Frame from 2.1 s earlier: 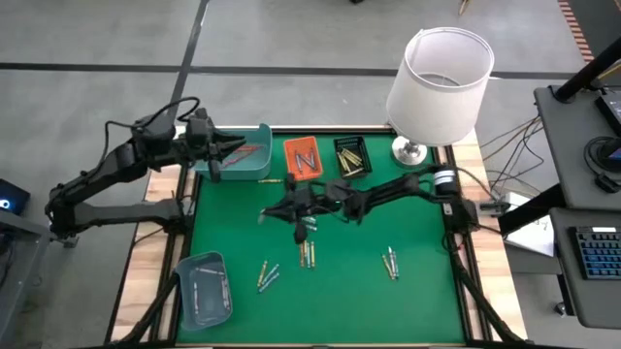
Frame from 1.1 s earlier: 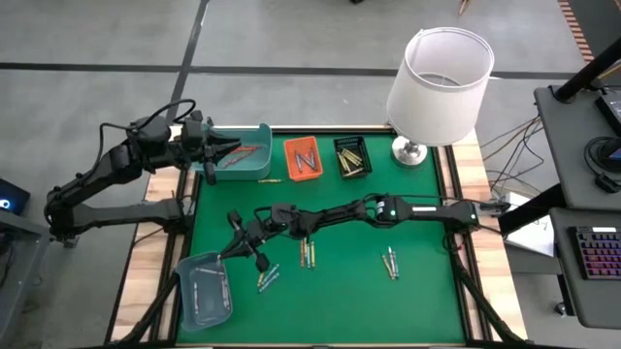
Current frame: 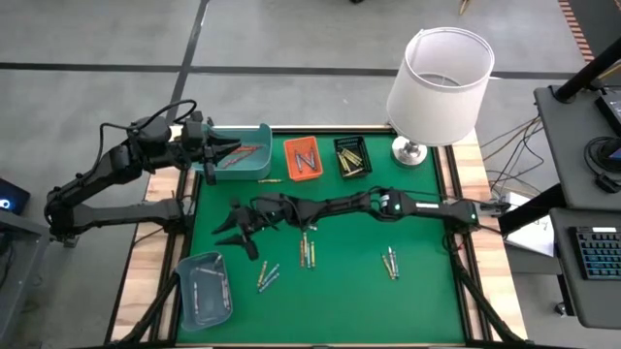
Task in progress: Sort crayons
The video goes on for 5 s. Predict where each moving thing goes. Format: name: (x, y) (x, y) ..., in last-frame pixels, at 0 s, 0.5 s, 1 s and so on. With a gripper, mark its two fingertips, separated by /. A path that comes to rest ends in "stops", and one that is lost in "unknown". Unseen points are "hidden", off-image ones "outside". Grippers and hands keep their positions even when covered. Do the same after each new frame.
robot's left gripper: (240, 140)/(241, 143) (240, 142)/(241, 145) (245, 145)/(246, 148) (257, 149)/(258, 152) (268, 153)/(269, 156) (278, 159)/(278, 161) (285, 174)/(285, 176) (278, 188)/(278, 190) (276, 189)/(276, 191) (275, 188)/(275, 190) (276, 180)/(276, 183)
robot's right gripper: (217, 242)/(214, 233) (261, 222)/(259, 215) (291, 220)/(290, 214) (311, 215)/(311, 208) (335, 199)/(337, 193) (339, 199)/(341, 193) (343, 199)/(346, 193) (344, 199)/(346, 193) (343, 199)/(346, 193) (343, 199)/(345, 193) (337, 195)/(340, 189)

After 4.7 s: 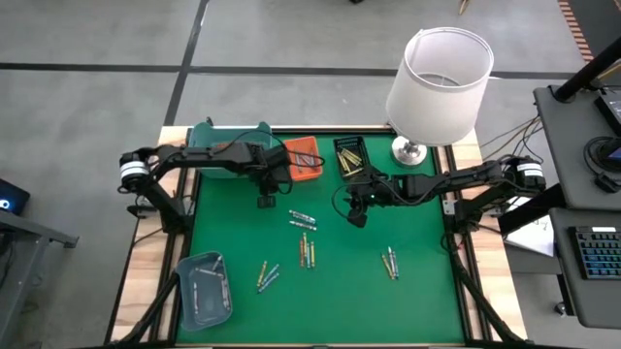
yellow crayon: hidden hidden (270, 180) hidden hidden hidden hidden hidden hidden (255, 197) (246, 205)
robot's left gripper: (275, 186)/(276, 189) (280, 170)/(280, 173) (263, 158)/(264, 161) (253, 158)/(254, 161) (248, 155)/(248, 159) stops
robot's right gripper: (343, 199)/(345, 193) (329, 192)/(331, 185) (291, 179)/(293, 172) (274, 176)/(276, 169) (272, 183)/(273, 177) (270, 187)/(271, 178) (272, 184)/(274, 175) (270, 187)/(272, 178) (268, 194)/(270, 185) (263, 194)/(264, 185) (248, 213)/(250, 205)

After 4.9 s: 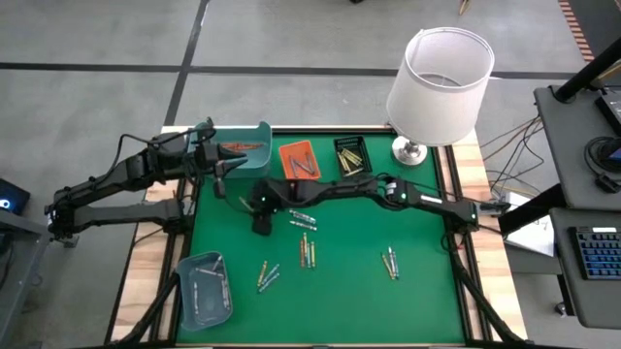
yellow crayon: (246, 205) (243, 207) (241, 210) (245, 207) (254, 200) hidden hidden hidden hidden hidden (350, 158)
robot's left gripper: (247, 155)/(247, 158) (244, 157)/(245, 160) (245, 156)/(245, 159) (244, 156)/(245, 159) (243, 156)/(243, 159) (244, 156)/(245, 159) (246, 157)/(246, 159) (259, 193)/(260, 195) (235, 270)/(237, 272) (209, 286)/(211, 287) (212, 275)/(214, 278)
robot's right gripper: (251, 212)/(252, 204) (248, 216)/(250, 209) (247, 212)/(248, 211) (250, 209)/(250, 209) (288, 197)/(288, 197) (351, 150)/(351, 150) (355, 149)/(356, 148) (348, 156)/(352, 150) (339, 170)/(342, 164) (332, 195)/(335, 188) (330, 210)/(332, 203)

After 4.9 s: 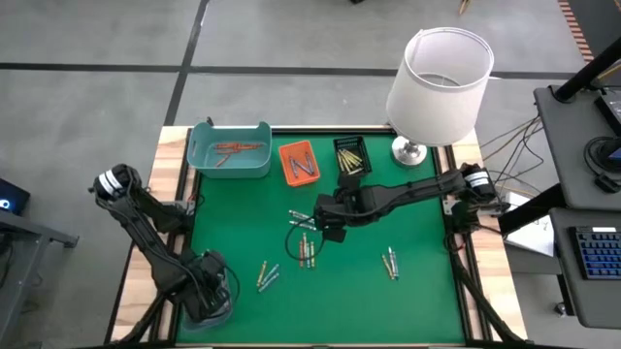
robot's left gripper: (212, 279)/(214, 281) (213, 265)/(215, 267) (219, 260)/(221, 262) (216, 266)/(218, 268) (213, 271)/(214, 274) (211, 265)/(215, 271) (211, 269)/(215, 276) (219, 264)/(222, 271) (218, 258)/(222, 264) (217, 256)/(221, 261) (216, 253)/(219, 257)
robot's right gripper: (330, 207)/(332, 201) (330, 211)/(332, 205) (328, 212)/(330, 206) (326, 215)/(328, 209) (324, 216)/(326, 210) (324, 217)/(326, 211) (323, 219)/(325, 213) stops

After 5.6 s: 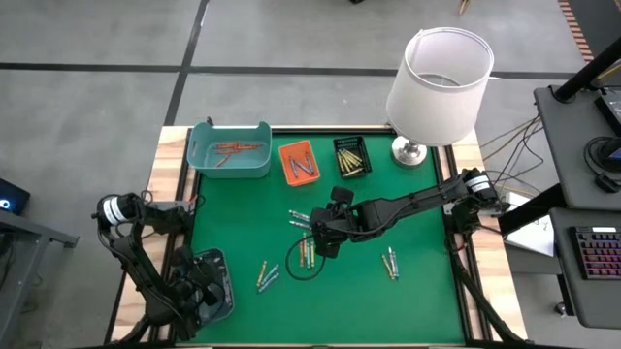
robot's left gripper: (213, 262)/(213, 263) (207, 273)/(209, 275) (242, 276)/(243, 279) (255, 245)/(255, 245) (273, 220)/(273, 220) (277, 208)/(277, 208) (282, 210)/(282, 210) (283, 210)/(283, 210) (283, 210)/(283, 210) (285, 209)/(285, 209) (287, 205)/(288, 211)
robot's right gripper: (319, 222)/(321, 215) (320, 222)/(322, 215) (353, 242)/(353, 235) (367, 240)/(367, 234) (324, 211)/(324, 205) (304, 212)/(304, 206) (304, 213)/(305, 207) (300, 216)/(301, 210) (302, 215)/(303, 210) (305, 212)/(305, 210) (300, 208)/(300, 208)

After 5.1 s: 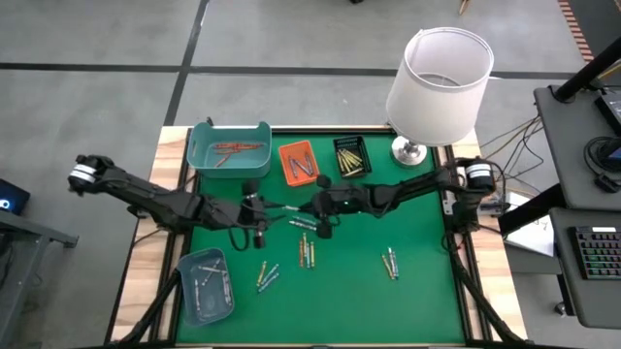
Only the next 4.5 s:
white crayon: (295, 208) (289, 220) (284, 224) (300, 218) hidden hidden hidden hidden hidden hidden
robot's left gripper: (285, 207)/(287, 214) (278, 219)/(279, 228) (281, 217)/(283, 226) (282, 220)/(283, 225) (277, 219)/(278, 223) (277, 219)/(278, 223) (277, 217)/(278, 221) (276, 216)/(277, 219) (286, 223)/(287, 227) (299, 223)/(299, 227)
robot's right gripper: (298, 210)/(298, 209) (293, 225)/(293, 224) (290, 226)/(290, 226) (290, 224)/(290, 223) (316, 199)/(316, 199) (328, 183)/(328, 183) (338, 187)/(338, 187) (315, 214)/(315, 207) (317, 220)/(316, 213) (325, 217)/(324, 211)

